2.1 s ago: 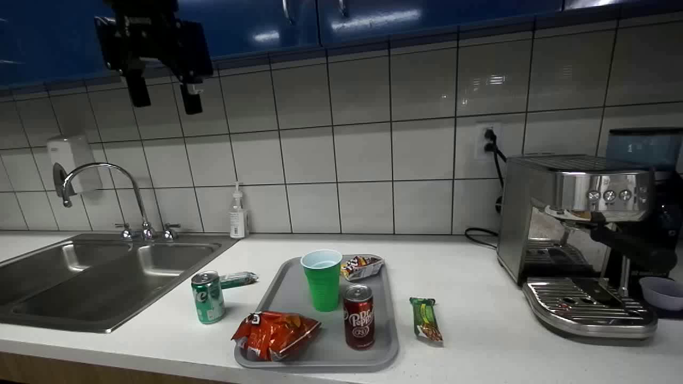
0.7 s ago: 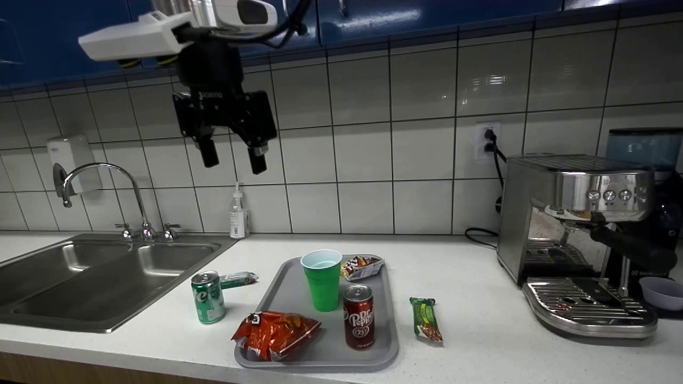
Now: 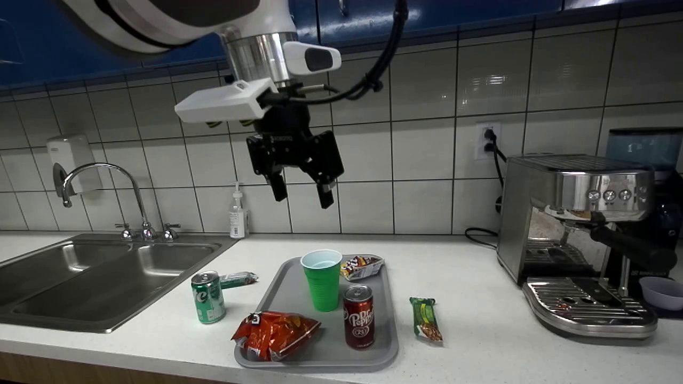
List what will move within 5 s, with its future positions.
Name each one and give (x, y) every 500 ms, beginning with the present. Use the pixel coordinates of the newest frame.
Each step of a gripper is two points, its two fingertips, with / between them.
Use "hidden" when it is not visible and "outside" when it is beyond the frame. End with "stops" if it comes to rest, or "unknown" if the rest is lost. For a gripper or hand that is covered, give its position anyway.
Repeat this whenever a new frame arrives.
gripper: (328, 205)/(284, 200) (334, 216)/(290, 211) (333, 228)/(288, 221) (348, 264)/(304, 254) (370, 282)/(327, 272) (380, 295)/(338, 285) (384, 301)/(342, 291) (380, 299)/(340, 289) (381, 304)/(342, 295) (375, 310)/(345, 304) (374, 309)/(347, 303)

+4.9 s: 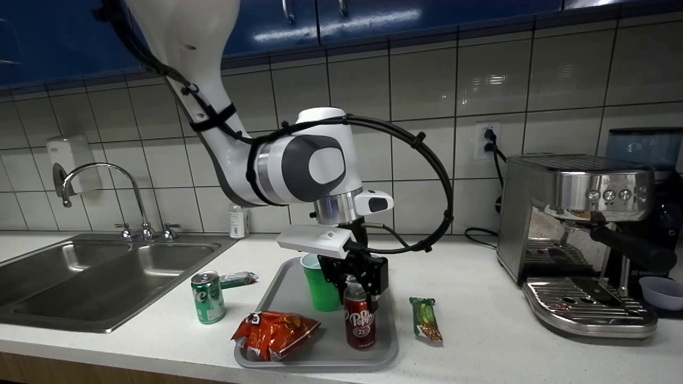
red Dr Pepper can: (360, 317) (370, 298) (406, 273) (446, 270) (459, 287) (472, 304) (477, 315) (478, 324) (476, 329) stops
gripper: (373, 310)/(347, 304) (383, 291)/(357, 286) (421, 266)/(393, 261) (463, 263)/(433, 257) (488, 277)/(455, 268) (492, 301)/(461, 288) (501, 314)/(469, 299) (498, 324)/(467, 307) (493, 330)/(463, 313) (499, 320)/(456, 297) (484, 280)/(440, 264)

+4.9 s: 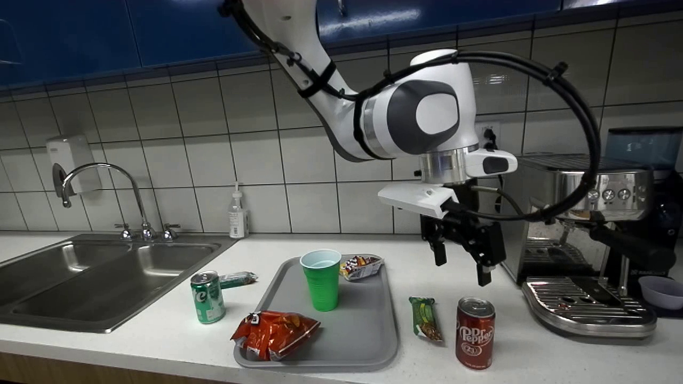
gripper: (487, 285)/(444, 268) (446, 264)/(404, 253) (396, 267)/(357, 257) (360, 274)/(321, 264) (361, 276)/(322, 265) (346, 288)/(312, 275) (314, 309)/(284, 294) (293, 320)/(269, 303) (288, 321)/(271, 304) (284, 326)/(273, 307) (282, 330)/(275, 315)

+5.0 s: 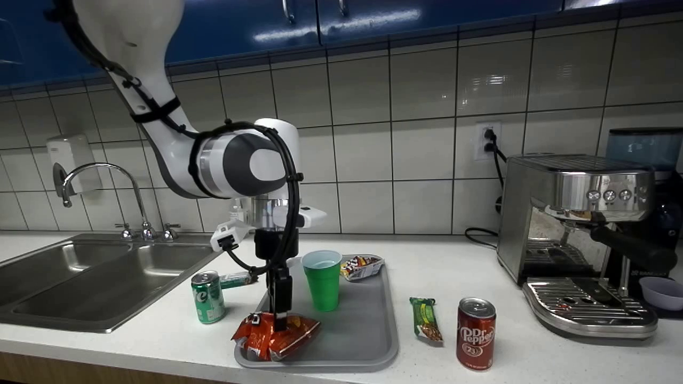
red chip bag: (274, 335) (271, 337) (269, 329) (266, 318) (260, 297) (252, 272) (240, 249) (218, 242) (194, 249) (176, 265) (161, 275)
gripper: (282, 330)/(275, 315) (280, 327)/(278, 324) (277, 323)/(277, 323) (274, 309)/(274, 309) (268, 284)/(268, 284) (260, 259)/(259, 259) (247, 234)/(247, 234) (224, 228)/(224, 228) (197, 235)/(197, 235) (180, 253)/(180, 253) (167, 262)/(167, 262)

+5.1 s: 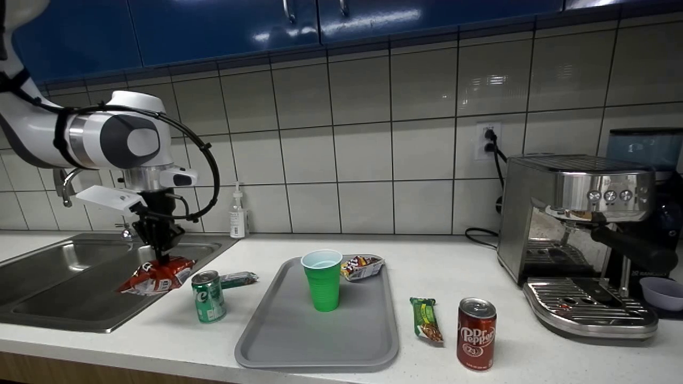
red chip bag: (157, 276) (155, 289) (156, 301) stops
gripper: (165, 263)/(164, 263) (162, 276)/(161, 276) (161, 285)/(159, 284) (172, 281)/(153, 275) (190, 253)/(162, 245) (216, 242)/(190, 233) (250, 233)/(225, 225) (256, 232)/(231, 224) (271, 228)/(248, 219) (302, 220)/(282, 210) (325, 221)/(308, 209)

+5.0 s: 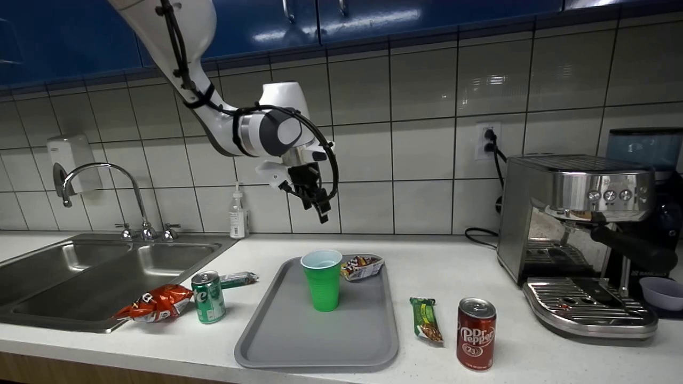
gripper: (325, 221)/(308, 209) (341, 228)/(329, 214) (351, 239)/(343, 223) (359, 247)/(354, 230) (360, 255)/(357, 237) (360, 259)/(359, 242) (362, 266)/(362, 249) (363, 263)/(362, 248) (364, 260)/(363, 254) (363, 257)/(363, 257) (365, 249)/(365, 248)

